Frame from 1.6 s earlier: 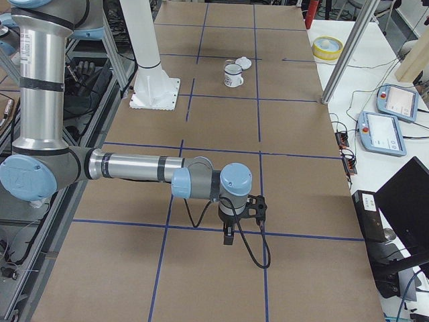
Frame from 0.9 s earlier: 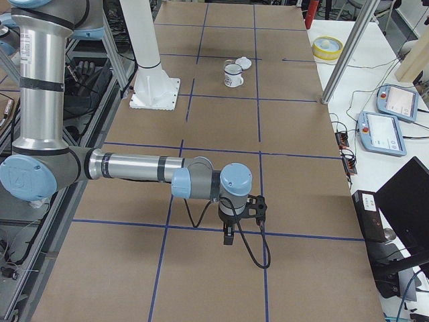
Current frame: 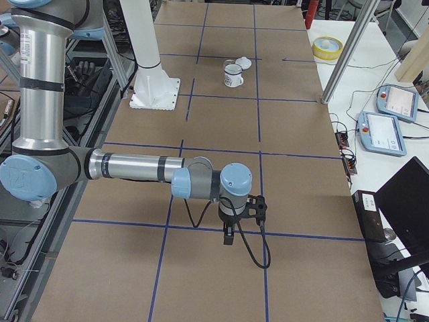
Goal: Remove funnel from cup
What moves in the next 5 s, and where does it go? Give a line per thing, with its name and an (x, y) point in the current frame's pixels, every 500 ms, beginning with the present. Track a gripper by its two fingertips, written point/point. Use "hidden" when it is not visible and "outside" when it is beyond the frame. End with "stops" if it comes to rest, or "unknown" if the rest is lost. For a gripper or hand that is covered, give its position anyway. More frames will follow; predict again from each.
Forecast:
clear funnel: (232, 68) (232, 68) (232, 68) (232, 68) (232, 68) (232, 68) (232, 68) (231, 68) (230, 65) (229, 61) (231, 57)
robot's left gripper: outside outside outside/(249, 4) (246, 18)/(245, 25) (239, 44)/(239, 52) (233, 63)/(233, 72) (231, 71)/(231, 79) (230, 75)/(230, 78) (230, 74)/(230, 75) (228, 70)/(228, 71) (228, 62)/(228, 62)

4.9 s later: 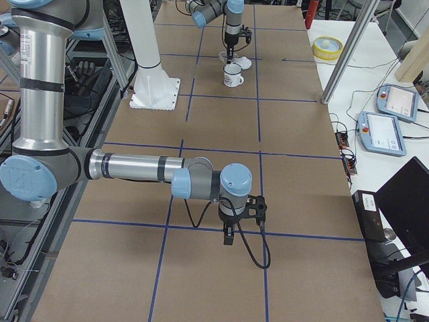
clear funnel: (228, 58) (240, 53) (253, 48) (264, 47) (273, 55) (276, 61) (277, 65) stops
robot's left gripper: (228, 65)/(228, 66) (235, 47)/(235, 48) (251, 41)/(252, 41) (270, 47)/(271, 48) (280, 54)/(281, 54) (282, 60)/(283, 59) (282, 62)/(283, 62) (281, 64)/(282, 63) (276, 65)/(285, 61) (273, 62)/(283, 59) (257, 55)/(267, 55)

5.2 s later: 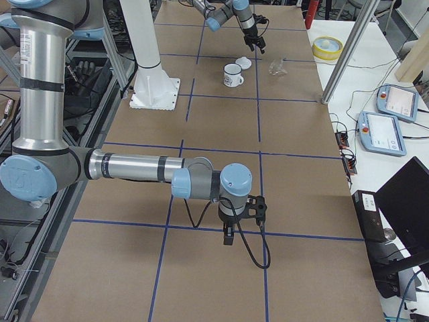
robot's left gripper: (252, 53)/(261, 56) (245, 54)/(250, 60) (244, 53)/(245, 61) (242, 55)/(243, 63) (243, 58)/(243, 63) (243, 58)/(244, 63) (244, 58)/(244, 64) (243, 59)/(244, 64) (242, 60)/(242, 64) (241, 61)/(241, 64) (244, 58)/(244, 61)

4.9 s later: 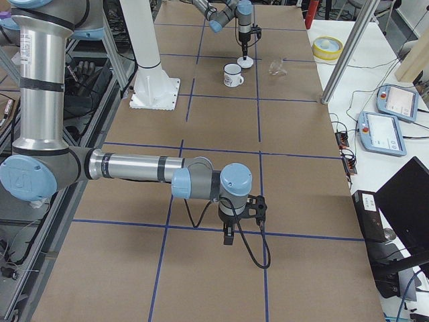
white cup lid: (245, 62) (244, 57) (243, 51) (238, 58) (234, 65) stops
robot's left gripper: (243, 59)/(243, 62) (243, 51)/(243, 54) (240, 48)/(241, 51) (233, 58)/(235, 61) (231, 63)/(232, 65) (231, 63)/(233, 66) (231, 63)/(232, 66) (230, 60)/(233, 67) (232, 53)/(236, 60) (247, 33)/(249, 40) (258, 7)/(257, 14)

